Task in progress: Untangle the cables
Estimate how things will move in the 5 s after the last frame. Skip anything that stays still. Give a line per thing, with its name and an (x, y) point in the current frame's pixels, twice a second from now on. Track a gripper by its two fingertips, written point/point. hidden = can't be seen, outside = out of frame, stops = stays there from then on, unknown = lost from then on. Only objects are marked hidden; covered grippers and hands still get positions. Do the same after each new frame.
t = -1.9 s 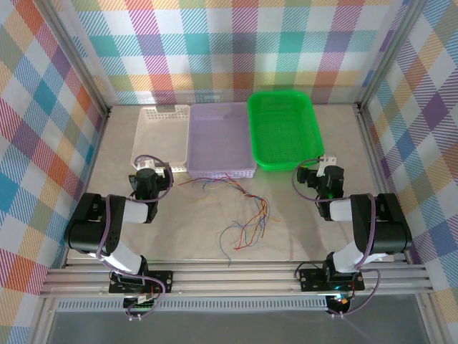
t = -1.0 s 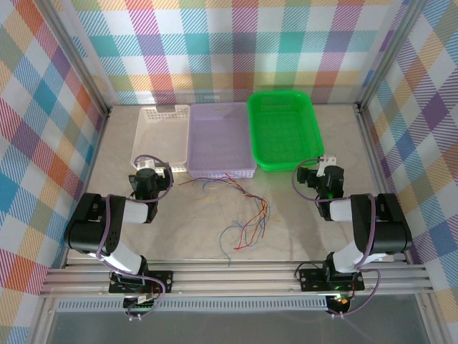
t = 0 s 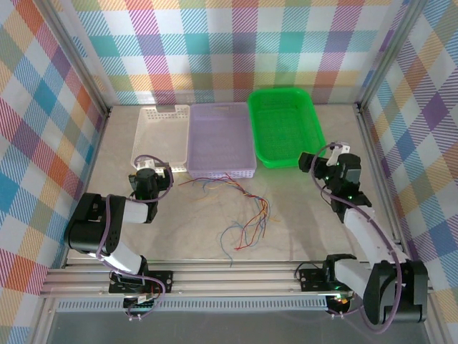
blue cable: (245, 209) (245, 209) (245, 209) (245, 209) (245, 209) (244, 210) (243, 211) (242, 211) (237, 200) (229, 194) (227, 195)
blue cable: (237, 221) (237, 221) (237, 221) (237, 221) (238, 221) (237, 221) (237, 221) (236, 221) (231, 211) (225, 203) (223, 204)
red cable: (238, 198) (238, 198) (238, 198) (238, 198) (238, 198) (238, 201) (237, 203) (236, 203) (229, 194) (222, 188) (221, 190)
red cable: (250, 205) (250, 205) (250, 205) (250, 205) (250, 206) (248, 208) (247, 209) (246, 209) (238, 198) (231, 191) (229, 193)
yellow cable: (244, 201) (244, 201) (244, 201) (244, 201) (244, 201) (242, 202) (240, 203) (239, 203) (233, 196) (227, 191) (225, 193)
robot's left gripper: (140, 173)/(165, 169) (140, 173)/(165, 169) (140, 173)/(165, 169) (140, 173)/(165, 169) (140, 173)/(165, 169) (140, 172)/(164, 168) (134, 167)/(159, 162) (125, 177)/(145, 159) (154, 191)/(166, 175) (176, 200)/(189, 186) (199, 200)/(216, 188)
robot's right gripper: (305, 154)/(328, 158) (281, 172)/(298, 177) (265, 199)/(284, 199) (265, 203)/(281, 203) (256, 205)/(270, 203) (256, 207)/(260, 207) (256, 210)/(257, 210) (254, 208)/(255, 208) (245, 195)/(246, 194) (241, 190)/(242, 190) (238, 193)/(239, 193)

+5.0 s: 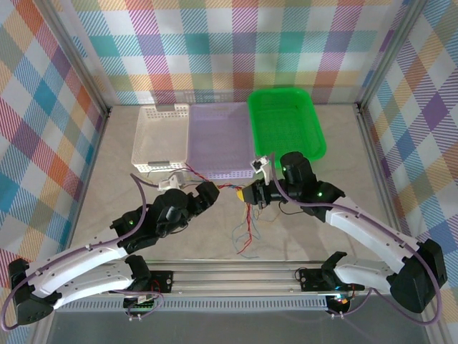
blue cable: (227, 195) (222, 201) (219, 205) (218, 205) (221, 201) (222, 200) (219, 201) (217, 205) (218, 207) (218, 210) (222, 204)
blue cable: (223, 204) (219, 208) (217, 212) (216, 213) (219, 207) (220, 206) (217, 208) (214, 211) (215, 213) (211, 212) (213, 206)
red cable: (220, 191) (217, 197) (215, 202) (215, 202) (217, 198) (218, 196) (216, 198) (213, 201) (212, 203) (206, 204) (214, 200)
red cable: (229, 193) (223, 199) (221, 204) (220, 204) (224, 199) (225, 198) (222, 200) (218, 203) (218, 204) (212, 206) (218, 201)
yellow cable: (225, 193) (220, 198) (217, 202) (216, 202) (220, 198) (221, 198) (219, 199) (215, 202) (215, 204) (213, 205) (218, 197)
robot's left gripper: (199, 200)/(216, 188) (195, 193)/(208, 179) (191, 192)/(202, 180) (191, 194)/(203, 180) (185, 197)/(201, 181) (193, 201)/(211, 184) (202, 199)/(216, 180) (205, 196)/(212, 184) (202, 191)/(202, 191) (197, 190)/(197, 190) (210, 171)/(210, 171)
robot's right gripper: (238, 193)/(238, 193) (234, 201)/(235, 201) (235, 207)/(235, 206) (235, 207)/(235, 206) (239, 202)/(239, 202) (237, 201)/(237, 200) (233, 202)/(233, 202) (231, 207)/(232, 206) (236, 210)/(236, 210) (244, 214)/(246, 209) (244, 212)/(249, 204)

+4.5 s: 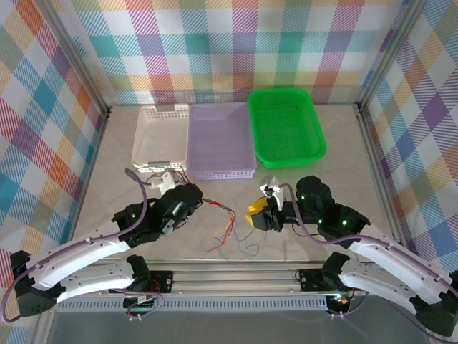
blue cable: (218, 210) (222, 204) (226, 198) (225, 198) (224, 198) (229, 197) stops
blue cable: (210, 212) (213, 206) (216, 200) (214, 198) (213, 196) (218, 196) (218, 193) (223, 186) (222, 189) (220, 195) (221, 196)
red cable: (206, 204) (215, 200) (223, 196) (221, 194) (220, 192) (226, 194) (225, 191) (225, 191) (224, 192) stops
red cable: (212, 206) (218, 201) (225, 196) (223, 195) (222, 193) (228, 195) (228, 192) (228, 186) stops
yellow cable: (213, 205) (218, 197) (223, 188) (223, 188) (223, 187) (226, 188) (228, 187) (231, 186) (231, 187) stops
robot's left gripper: (196, 188)/(196, 188) (213, 171)/(213, 171) (217, 174)/(217, 174) (218, 174)/(218, 174) (220, 173)/(220, 173) (222, 173)/(222, 173) (224, 170)/(224, 170) (212, 185)/(232, 186) (226, 214)/(240, 221) (223, 211)/(236, 218) (230, 213)/(236, 217)
robot's right gripper: (246, 216)/(249, 209) (243, 210)/(247, 203) (236, 206)/(239, 202) (231, 208)/(233, 205) (229, 208)/(231, 205) (229, 206)/(235, 199) (234, 200)/(234, 200) (235, 199)/(235, 198) (233, 190)/(233, 190) (230, 196)/(231, 196) (228, 199)/(229, 199)

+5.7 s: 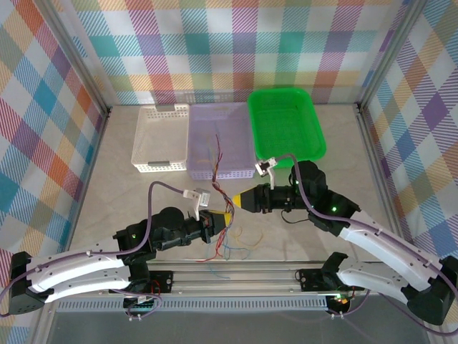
blue cable: (226, 205) (225, 211) (224, 212) (223, 212) (229, 218) (229, 219) (228, 219) (231, 217) (233, 209) (240, 199) (251, 192)
blue cable: (220, 210) (217, 217) (216, 218) (216, 219) (220, 221) (215, 221) (212, 221) (216, 220) (219, 215) (228, 210) (238, 207)
red cable: (220, 204) (219, 206) (218, 208) (218, 208) (223, 208) (219, 213) (215, 217) (219, 216) (222, 208) (230, 199) (240, 193)
red cable: (222, 199) (220, 203) (220, 204) (219, 204) (227, 204) (222, 208) (218, 212) (222, 211) (224, 204) (233, 195) (244, 189)
yellow cable: (229, 203) (227, 208) (226, 209) (225, 209) (229, 212) (226, 217) (224, 220) (229, 218) (231, 210) (238, 201) (247, 193)
robot's left gripper: (229, 215)/(229, 215) (227, 215)/(227, 215) (228, 216)/(228, 216) (228, 215)/(228, 215) (224, 216)/(224, 216) (207, 219)/(207, 219) (219, 223)/(219, 223) (222, 225)/(222, 225) (221, 224)/(221, 224) (219, 213)/(219, 213) (213, 207)/(230, 220)
robot's right gripper: (234, 198)/(237, 196) (234, 207)/(238, 205) (232, 211)/(236, 209) (230, 213)/(231, 212) (244, 208)/(244, 208) (260, 192)/(261, 192) (232, 201)/(237, 201) (219, 199)/(224, 200) (220, 195)/(221, 195) (242, 186)/(242, 186) (249, 181)/(249, 181)

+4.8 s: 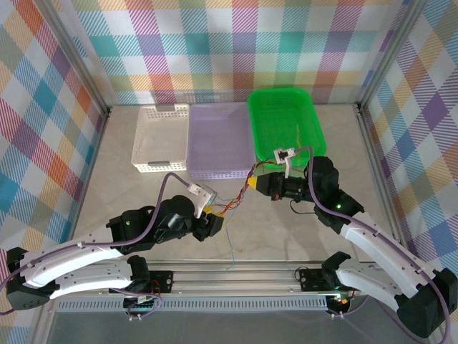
blue cable: (251, 192) (252, 191) (252, 191) (251, 192) (251, 194) (250, 196) (246, 202) (242, 207) (246, 203) (266, 189) (303, 188)
blue cable: (238, 208) (239, 206) (239, 205) (237, 205) (233, 207) (230, 208) (227, 211) (223, 214) (221, 214) (213, 203) (188, 196)
red cable: (240, 193) (240, 193) (240, 193) (238, 196) (236, 199) (233, 202) (225, 204) (216, 205) (205, 204) (190, 193) (163, 186)
red cable: (244, 189) (244, 189) (245, 189) (243, 191) (241, 194) (238, 196) (231, 198) (224, 200) (215, 199) (203, 188) (179, 183)
yellow cable: (247, 193) (247, 194) (248, 195) (246, 197) (244, 199) (243, 201) (235, 205) (227, 208) (218, 207) (206, 192) (177, 189)
robot's left gripper: (212, 209)/(222, 217) (227, 199)/(245, 214) (239, 205)/(247, 212) (234, 207)/(241, 214) (238, 211)/(238, 211) (238, 210)/(238, 210) (236, 208)/(236, 208) (221, 207)/(221, 207) (204, 206)/(204, 206) (175, 198)/(175, 198) (144, 194)/(144, 194)
robot's right gripper: (249, 181)/(249, 181) (247, 185)/(247, 185) (247, 188)/(247, 188) (247, 189)/(247, 189) (246, 190)/(246, 189) (245, 198)/(247, 195) (239, 201)/(239, 201) (250, 199)/(250, 199) (272, 191)/(272, 191) (306, 179)/(306, 179) (325, 176)/(325, 176)

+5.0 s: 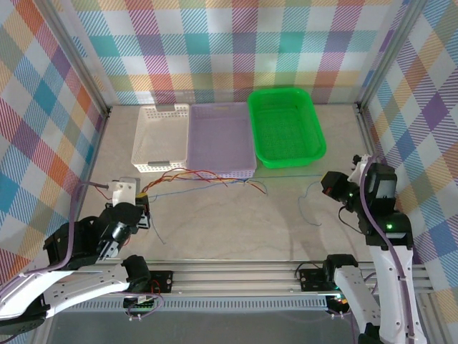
blue cable: (303, 188) (318, 193) (306, 170) (304, 140) (298, 129) (296, 131) (288, 138) stops
blue cable: (188, 196) (152, 203) (152, 208) (182, 209) (182, 204) (183, 204) (185, 205) (190, 206) (200, 208) (211, 210) (215, 209)
red cable: (163, 186) (114, 188) (145, 185) (169, 190) (168, 189) (169, 189) (171, 190) (179, 190) (195, 190) (212, 191) (214, 192)
red cable: (179, 183) (120, 181) (152, 181) (174, 187) (173, 186) (174, 187) (176, 187) (184, 186) (200, 185) (215, 183) (219, 185)
yellow cable: (177, 189) (128, 191) (155, 196) (178, 201) (178, 199) (179, 200) (180, 200) (187, 199) (201, 197) (215, 195) (219, 195)
robot's left gripper: (143, 194)/(144, 194) (124, 188)/(124, 188) (153, 187)/(153, 187) (169, 194)/(169, 194) (170, 194)/(170, 194) (171, 195)/(171, 195) (173, 195)/(173, 195) (178, 197)/(178, 197) (195, 192)/(195, 192) (210, 190)/(210, 190) (212, 190)/(212, 190)
robot's right gripper: (325, 175)/(325, 175) (338, 171)/(338, 171) (330, 148)/(330, 148) (321, 108)/(321, 108) (314, 97)/(314, 97) (298, 103)/(298, 103) (293, 118)/(293, 118) (288, 111)/(299, 116) (259, 156)/(268, 155) (226, 213)/(232, 204) (218, 206)/(227, 196)

